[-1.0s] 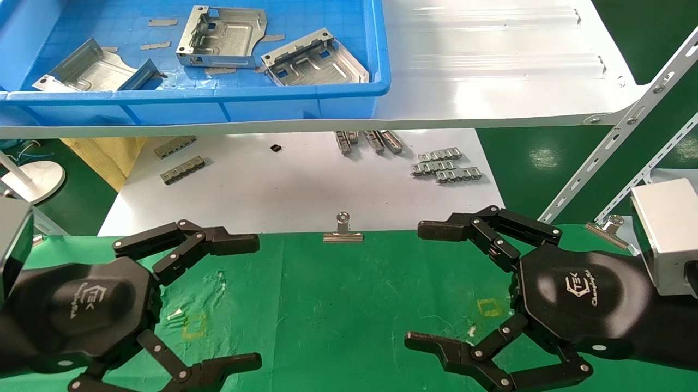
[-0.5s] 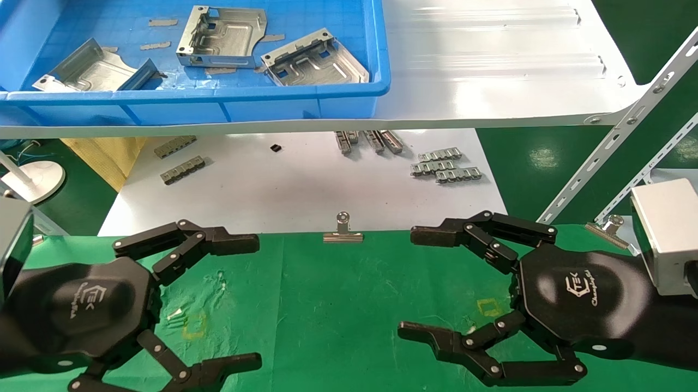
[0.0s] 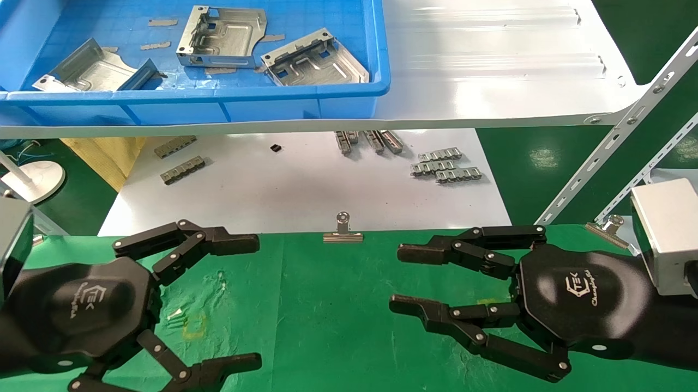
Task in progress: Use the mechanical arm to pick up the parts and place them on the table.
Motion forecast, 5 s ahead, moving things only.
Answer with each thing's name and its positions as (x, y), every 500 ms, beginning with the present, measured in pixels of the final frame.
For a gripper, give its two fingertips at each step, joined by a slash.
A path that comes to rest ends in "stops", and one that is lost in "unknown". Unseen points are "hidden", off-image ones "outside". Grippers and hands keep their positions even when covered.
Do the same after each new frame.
stamped silver metal bracket: (221, 37) (221, 37) (221, 37) (221, 37) (221, 37) (221, 37) (220, 38) (216, 31) (219, 15) (268, 92) (240, 176)
robot's left gripper: (272, 351)/(269, 253) (272, 351)/(269, 253) (273, 338)/(269, 242) (278, 102)/(250, 47) (248, 24)/(210, 1) (230, 37)/(192, 18) (223, 33)/(193, 21) (214, 23)/(201, 18) outside (259, 62)/(256, 52) (228, 240)/(228, 231)
robot's right gripper: (454, 294)/(455, 248) (450, 277)/(450, 262) (450, 272)/(450, 267) (450, 272)/(450, 267) (450, 272)/(450, 267) (450, 273)/(450, 265) (452, 287)/(452, 254) (462, 308)/(461, 238) (469, 318)/(467, 233) stops

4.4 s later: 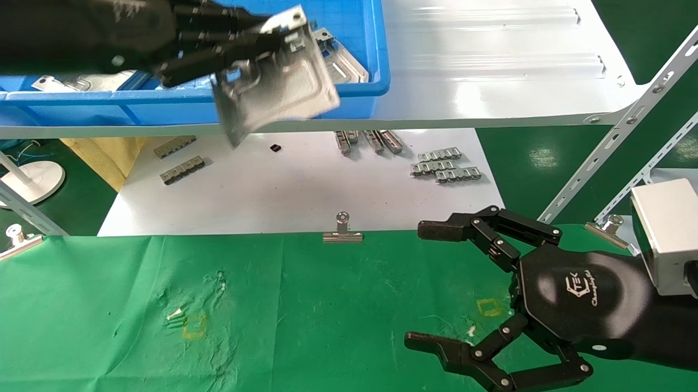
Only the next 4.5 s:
stamped silver metal bracket: (274, 75) (246, 159) (218, 243) (190, 327) stops
robot's left gripper: (267, 30)/(263, 21) (231, 213)/(230, 204) (221, 285)/(222, 277) (213, 296)/(214, 287) (215, 277)/(212, 257) (215, 281)/(208, 242) (229, 279)/(219, 227) (245, 278)/(233, 219) (259, 295)/(249, 224) (271, 344)/(267, 250)

